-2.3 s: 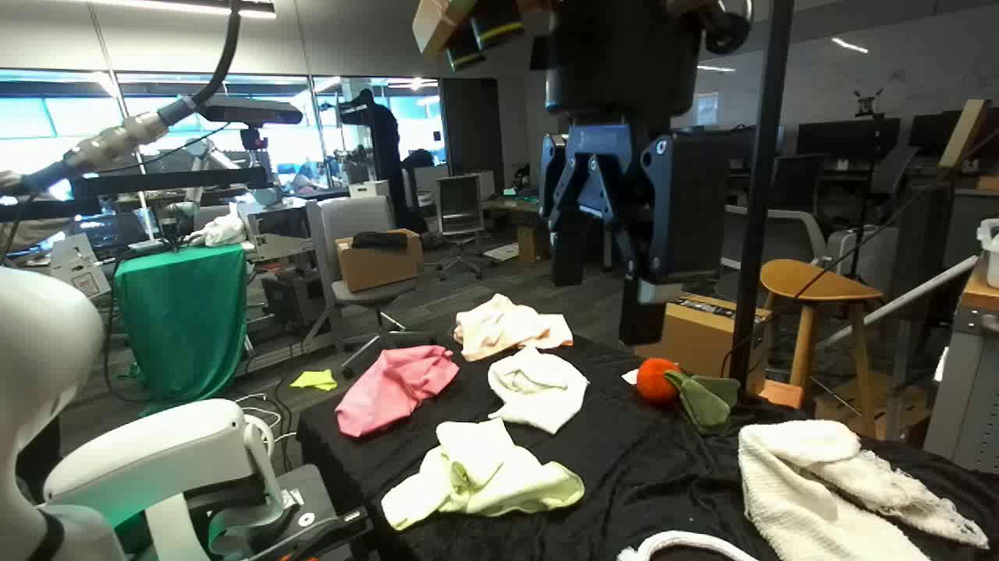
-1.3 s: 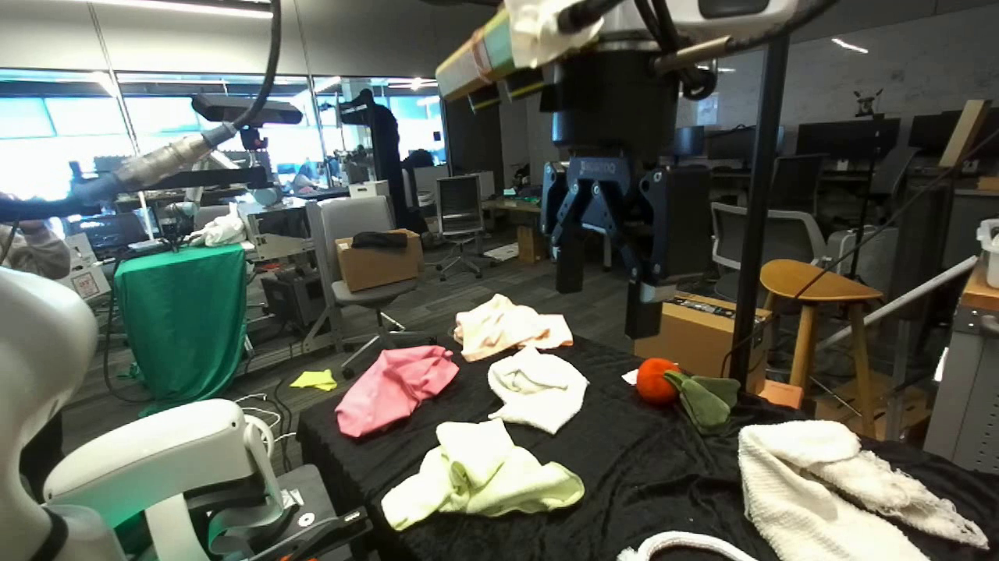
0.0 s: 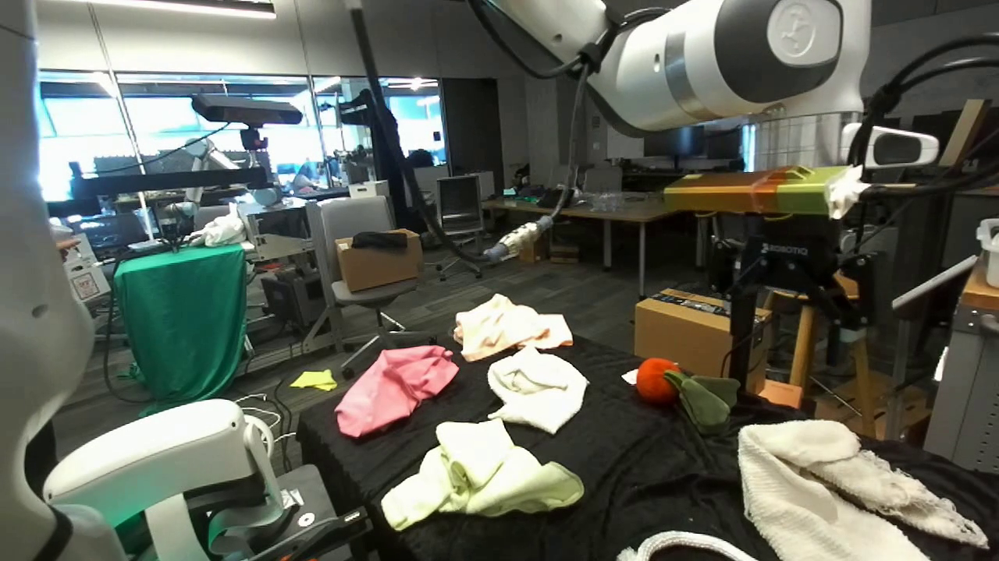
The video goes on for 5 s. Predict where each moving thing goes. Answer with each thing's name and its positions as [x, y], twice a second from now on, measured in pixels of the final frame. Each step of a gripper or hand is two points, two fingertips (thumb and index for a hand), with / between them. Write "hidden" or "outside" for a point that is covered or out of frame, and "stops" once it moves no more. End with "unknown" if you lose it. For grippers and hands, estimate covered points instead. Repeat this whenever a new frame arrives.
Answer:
white knitted towel: [843, 492] [843, 492] [843, 492] [842, 495] [842, 502] [849, 508] [855, 511] [857, 501] [839, 496] [754, 500] [726, 515]
gripper: [837, 364]/[744, 337] [909, 390]/[806, 362] [887, 450]/[802, 402] [867, 500]/[791, 447] [854, 512]/[784, 460] [844, 514]/[797, 478] [819, 492]/[809, 485] [836, 469]/[824, 462] [836, 460]/[820, 451] [748, 476]/[724, 459] [778, 462]/[698, 417]

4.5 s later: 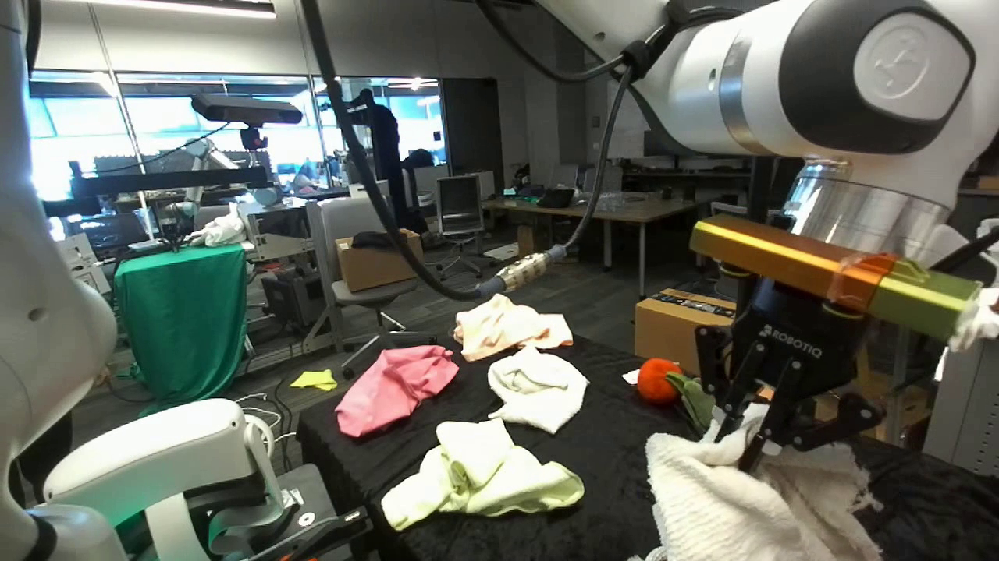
white knitted towel: [755, 499] [727, 514] [699, 530] [681, 541] stops
red plush radish with green leaves: [685, 393] [685, 393] [685, 393] [685, 393] [685, 393] [685, 393] [685, 393] [696, 397] [709, 402] stops
human hand on the left: outside outside outside [105, 235]/[129, 230] [131, 246]/[151, 243] [150, 253]/[169, 250] [156, 262]/[169, 259] outside outside outside outside
gripper: [749, 474]/[729, 460] [774, 467]/[698, 422] [747, 376]/[670, 350] [676, 350]/[620, 334] [651, 362]/[604, 346] [649, 365]/[607, 349] [649, 365]/[610, 350] [665, 379]/[626, 362] [684, 382]/[644, 367] [699, 397]/[659, 382] [695, 397]/[676, 389]

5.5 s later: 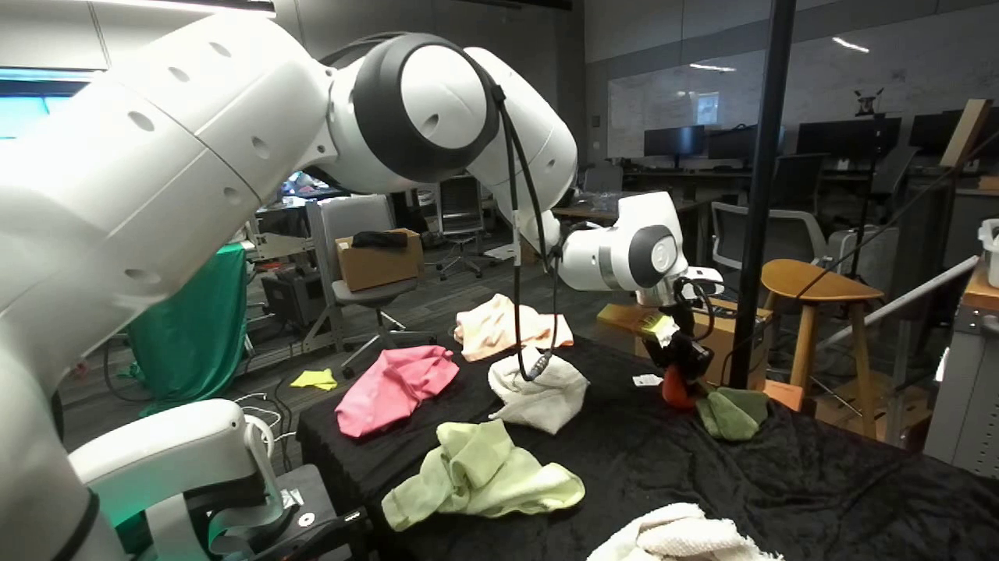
red plush radish with green leaves: [715, 404] [717, 435] [719, 465] [725, 498] [734, 517] [737, 517] [734, 508] stops
human hand on the left: outside outside outside outside outside outside outside [102, 226]/[119, 227] [131, 223]/[149, 225] [156, 220]/[174, 222] [171, 215]/[186, 217]
human hand on the right: outside outside [106, 366]/[100, 377] [104, 366]/[99, 377] [103, 366]/[98, 377] [101, 365]/[96, 376] [94, 368]/[87, 379] outside outside [98, 351]/[92, 364] [119, 340]/[113, 352]
gripper: [691, 393]/[683, 390] [696, 389]/[687, 386] [706, 435]/[694, 429] [713, 491]/[700, 483] [714, 517]/[701, 508] [736, 522]/[690, 492] [742, 462]/[676, 431] [688, 403]/[629, 391] [596, 362]/[548, 360] [559, 341]/[519, 340] [548, 325]/[511, 326]

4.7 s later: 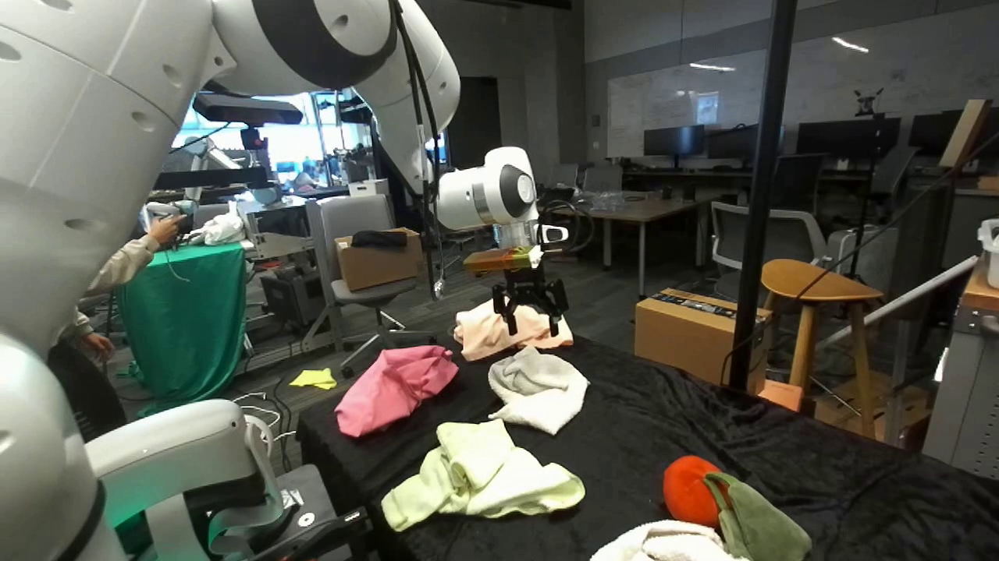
peach cloth: [509, 327] [509, 327] [509, 327] [509, 327] [509, 327] [509, 327] [509, 327] [509, 327] [509, 327] [509, 321] [521, 304]
human hand on the right: [112, 346]/[106, 358] [126, 334]/[119, 347] [118, 332]/[113, 344] [109, 330]/[104, 343] [103, 329]/[99, 342] [105, 331]/[99, 343] [107, 332]/[101, 344] [111, 331]/[104, 344] [116, 330]/[110, 342] [127, 328]/[121, 340] [139, 327]/[134, 340]
gripper: [555, 334]/[516, 334] [532, 318]/[498, 317] [496, 317]/[465, 311] [480, 311]/[452, 302] [479, 320]/[452, 310] [483, 326]/[457, 314] [493, 323]/[468, 312] [492, 327]/[477, 321] [487, 326]/[482, 324] [487, 316]/[483, 314] [509, 276]/[505, 276]

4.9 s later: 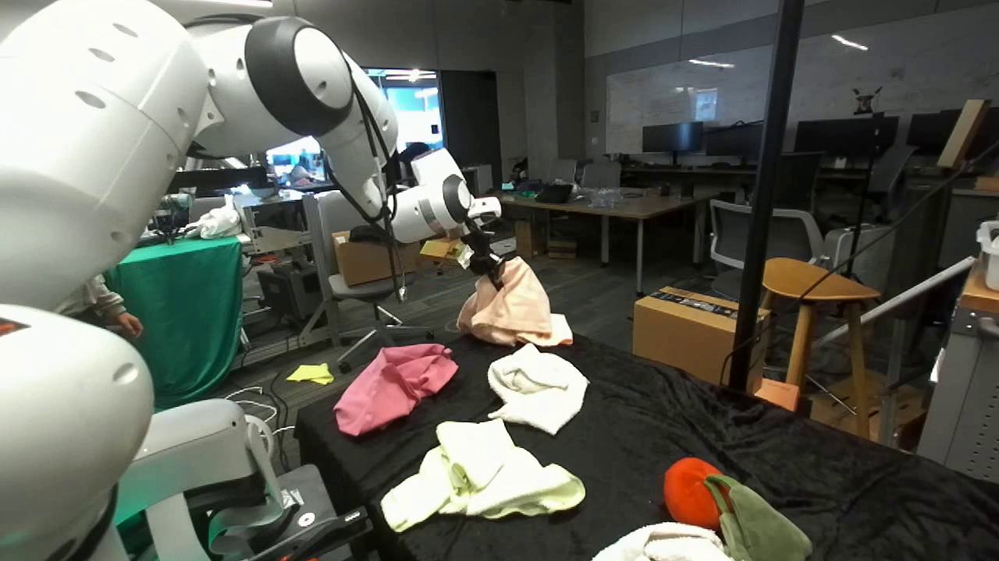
peach cloth: [510, 309] [549, 292] [612, 305] [700, 375] [748, 467] [714, 481] [709, 490] stops
human hand on the right: [140, 326]/[134, 338] [137, 331]/[132, 343] [134, 340]/[128, 354] [134, 345]/[128, 360] [135, 344]/[128, 358] [136, 343]/[129, 357] [135, 345]/[128, 359] [131, 345]/[125, 358] [126, 343]/[120, 356] stops
gripper: [500, 287]/[495, 286] [538, 258]/[534, 258] [593, 257]/[589, 256] [693, 317]/[690, 313] [733, 432]/[729, 423] [694, 442]/[691, 433] [693, 447]/[680, 418] [684, 393]/[656, 358] [606, 355]/[579, 334] [548, 365]/[522, 347] [508, 366]/[482, 349]

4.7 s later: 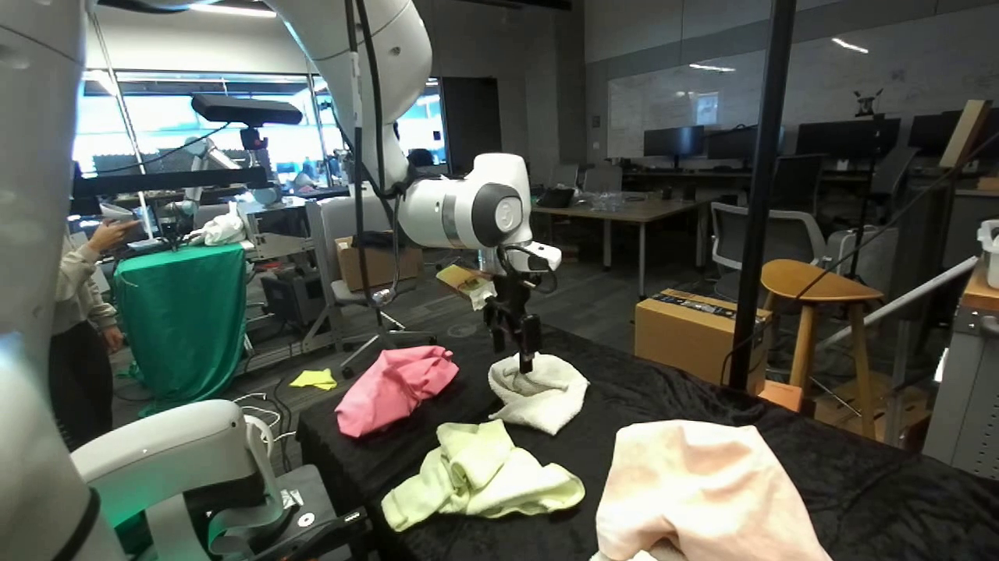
small white cloth: [539, 388] [539, 388] [539, 388] [539, 388] [539, 388] [542, 389] [544, 389] [546, 391] [549, 393] [562, 392] [587, 394]
human hand on the left: [112, 221]/[137, 221] [119, 225]/[142, 225] [126, 229]/[147, 229] [131, 228]/[146, 228] [132, 228]/[145, 227] [131, 232]/[145, 230] [130, 240]/[145, 238] [129, 246]/[141, 245] outside outside outside
gripper: [527, 369]/[501, 351] [492, 361]/[468, 343] [474, 367]/[450, 348] [478, 377]/[452, 360] [496, 377]/[466, 365] [520, 368]/[488, 361] [548, 365]/[517, 361] [557, 376]/[531, 370] [553, 378]/[545, 376] [565, 372]/[562, 372] [603, 363]/[601, 363]

